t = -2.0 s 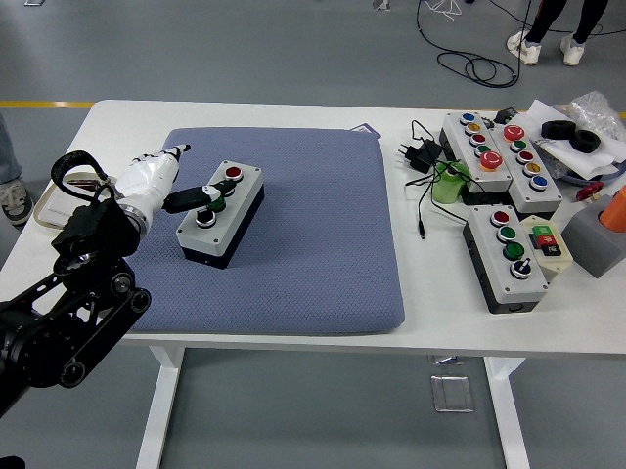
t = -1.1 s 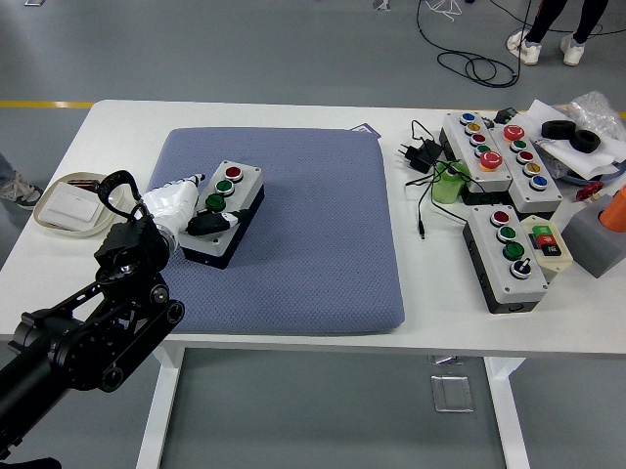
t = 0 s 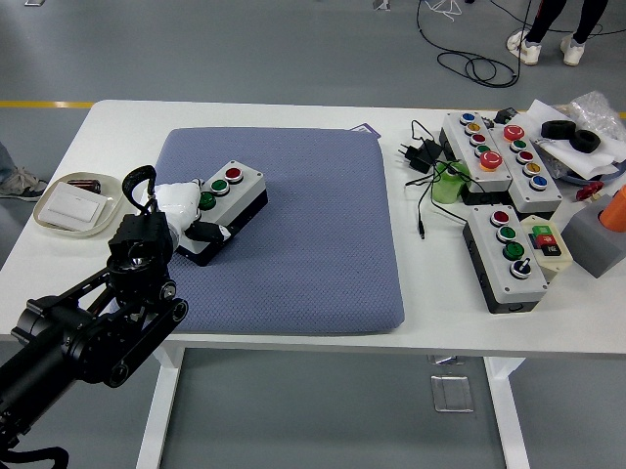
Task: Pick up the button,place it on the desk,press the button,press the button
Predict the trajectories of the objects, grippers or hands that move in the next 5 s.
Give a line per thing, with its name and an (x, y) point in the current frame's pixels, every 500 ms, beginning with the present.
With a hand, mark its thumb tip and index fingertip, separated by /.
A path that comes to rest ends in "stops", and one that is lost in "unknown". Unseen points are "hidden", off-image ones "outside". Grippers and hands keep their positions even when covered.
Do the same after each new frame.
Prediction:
grey push-button control box: (219, 213) (232, 216) (272, 203) (281, 229) (281, 242) (277, 244) (273, 248) (270, 245) (267, 242) stops
white and black robot hand: (231, 234)/(202, 183) (240, 234)/(219, 183) (266, 228)/(265, 168) (274, 252)/(284, 193) (271, 264)/(289, 208) (257, 263)/(291, 213) (248, 266)/(290, 218) (244, 265)/(286, 214) (244, 265)/(282, 209) (250, 264)/(277, 209) (256, 263)/(278, 206)

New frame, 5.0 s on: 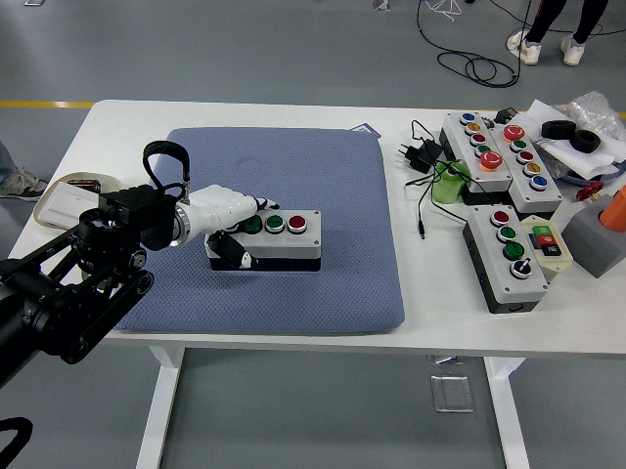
white and black robot hand: (256, 263)/(278, 206) (288, 239)/(283, 183) (306, 188)/(292, 138) (306, 207)/(290, 176) (298, 233)/(281, 209) (293, 244)/(274, 220) (300, 237)/(281, 211) (313, 227)/(295, 202) (316, 239)/(296, 213) (315, 252)/(297, 219) (311, 255)/(294, 219)

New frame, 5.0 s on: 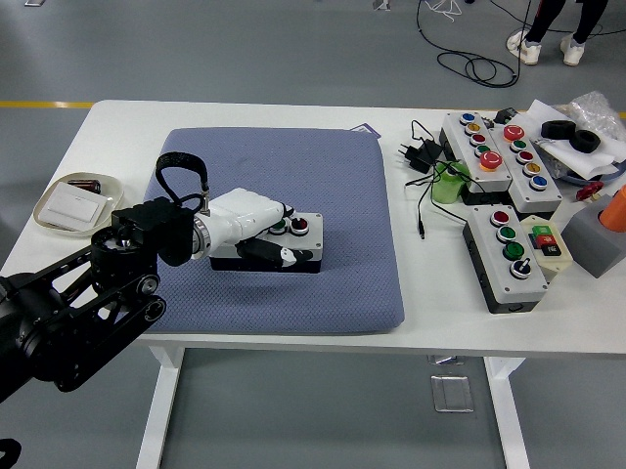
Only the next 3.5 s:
white and black robot hand: (311, 255)/(294, 219) (286, 166)/(272, 142) (163, 82)/(156, 67) (82, 52)/(92, 52) (66, 64)/(86, 71) (72, 75)/(95, 83) stops

